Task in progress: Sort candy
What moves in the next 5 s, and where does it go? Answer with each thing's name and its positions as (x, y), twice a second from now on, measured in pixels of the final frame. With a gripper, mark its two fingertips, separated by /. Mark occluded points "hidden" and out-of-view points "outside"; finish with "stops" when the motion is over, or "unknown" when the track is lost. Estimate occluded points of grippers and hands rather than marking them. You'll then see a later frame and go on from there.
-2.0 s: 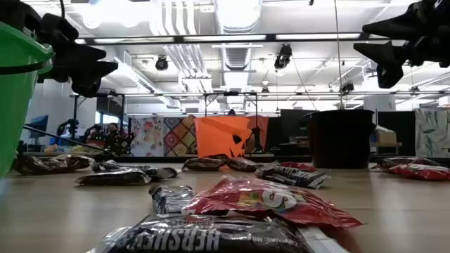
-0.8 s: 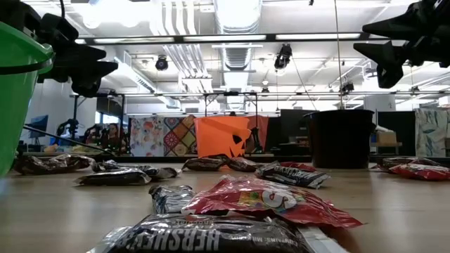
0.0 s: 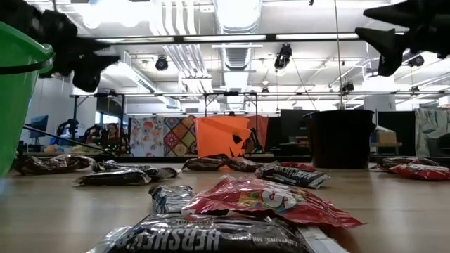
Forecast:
dark chocolate bar: (118, 168) (118, 168) (118, 168) (118, 168) (118, 168) (118, 168) (118, 168) (118, 168) (118, 168) (122, 162) (108, 79)
robot's left gripper: (119, 55)/(111, 44) (123, 44)/(121, 27) (93, 69)/(96, 58) (91, 63)/(95, 50) (82, 77)/(83, 66) (98, 96)/(101, 87) (135, 128)/(129, 123) (120, 156)/(117, 154) (112, 174)/(109, 174) (117, 166)/(116, 165) (108, 83)/(106, 81)
robot's right gripper: (357, 24)/(351, 38) (343, 22)/(344, 37) (345, 29)/(354, 41) (326, 1)/(334, 13) (322, 1)/(328, 12) (321, 5)/(328, 15) (321, 6)/(328, 16) (320, 6)/(328, 16) (321, 7)/(328, 17) (323, 10)/(330, 19) (324, 11)/(331, 20)

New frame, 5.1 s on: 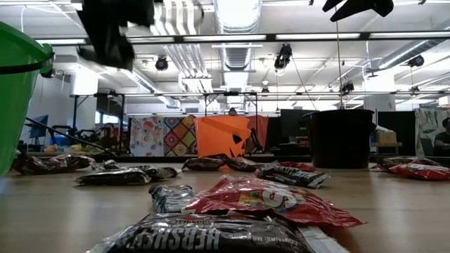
robot's left gripper: (101, 56)/(100, 53) outside outside outside outside outside outside (139, 11)/(140, 4) (139, 26)/(142, 20) stops
robot's right gripper: (324, 12)/(330, 20) (328, 6)/(333, 18) outside/(342, 10) outside/(345, 5) outside/(342, 1) outside/(305, 11) (266, 34)/(274, 41) (251, 67)/(265, 75) (244, 87)/(266, 98) (231, 112)/(252, 121) (239, 149)/(260, 150)

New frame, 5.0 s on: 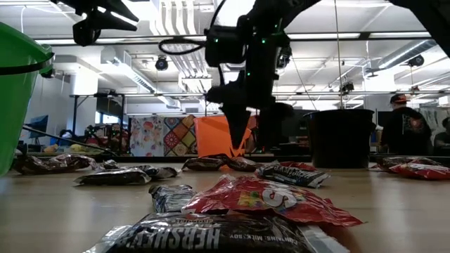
brown candy packet: (245, 164) (245, 164) (246, 150) (248, 126) (282, 94) (324, 93) hidden hidden hidden hidden hidden
robot's left gripper: (137, 28)/(139, 22) (137, 30)/(140, 24) (138, 31)/(140, 25) (138, 31)/(140, 25) (138, 31)/(140, 25) (139, 32)/(142, 26) (144, 26)/(147, 20) (142, 42)/(146, 36) (105, 67)/(110, 62) (79, 77)/(83, 67) (73, 111)/(87, 103)
robot's right gripper: (239, 149)/(260, 150) (239, 167)/(258, 165) (248, 170)/(256, 169) (253, 148)/(259, 149) (277, 83)/(282, 85) (329, 92)/(334, 92) (341, 111)/(346, 110) (333, 107)/(342, 107) (319, 86)/(328, 87) (320, 74)/(329, 77) (320, 77)/(328, 79)

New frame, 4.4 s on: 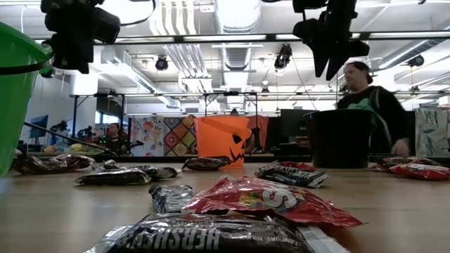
brown candy packet: (48, 165) (48, 165) (48, 165) (48, 165) (44, 164) (73, 140) hidden hidden hidden hidden hidden
robot's left gripper: (84, 71)/(88, 63) (72, 105)/(86, 97) (78, 127)/(89, 126) (70, 154)/(80, 156) (61, 169)/(69, 171) (83, 155)/(85, 156) (182, 55)/(183, 54) outside outside outside outside
robot's right gripper: (320, 76)/(328, 79) (320, 76)/(328, 79) (321, 76)/(329, 78) (321, 76)/(329, 78) (321, 76)/(329, 78) (321, 75)/(330, 78) (315, 47)/(322, 53) outside outside outside outside

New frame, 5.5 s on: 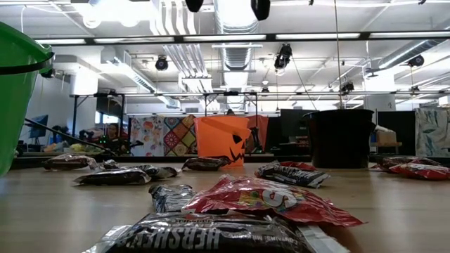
brown candy packet: hidden (283, 54) (339, 70) hidden hidden hidden hidden hidden hidden hidden hidden
brown candy packet: (69, 162) (69, 162) (69, 162) (69, 162) (69, 162) (69, 162) (69, 162) (69, 162) (69, 162) (68, 162) (71, 151)
robot's left gripper: outside (172, 18)/(172, 2) (136, 50)/(139, 39) (133, 57)/(136, 48) (117, 61)/(115, 52) (93, 106)/(84, 103) (84, 125)/(76, 123) (79, 143)/(72, 142) (76, 161)/(69, 163) (75, 169)/(70, 170) (76, 160)/(73, 160)
robot's right gripper: outside (289, 61)/(290, 62) (344, 75)/(346, 75) (339, 76)/(347, 76) (337, 76)/(348, 76) (332, 76)/(344, 77) (327, 75)/(339, 77) stops

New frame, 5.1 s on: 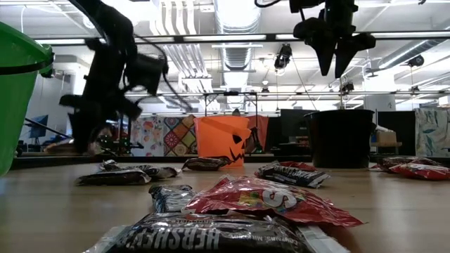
brown candy packet: (72, 148) (110, 105) hidden hidden hidden hidden hidden hidden hidden hidden hidden
robot's left gripper: (80, 152)/(77, 152) (168, 42)/(167, 36) outside outside outside outside outside outside outside outside outside
robot's right gripper: (326, 75)/(337, 77) (270, 42)/(275, 52) outside outside outside outside outside/(230, 1) outside outside outside outside

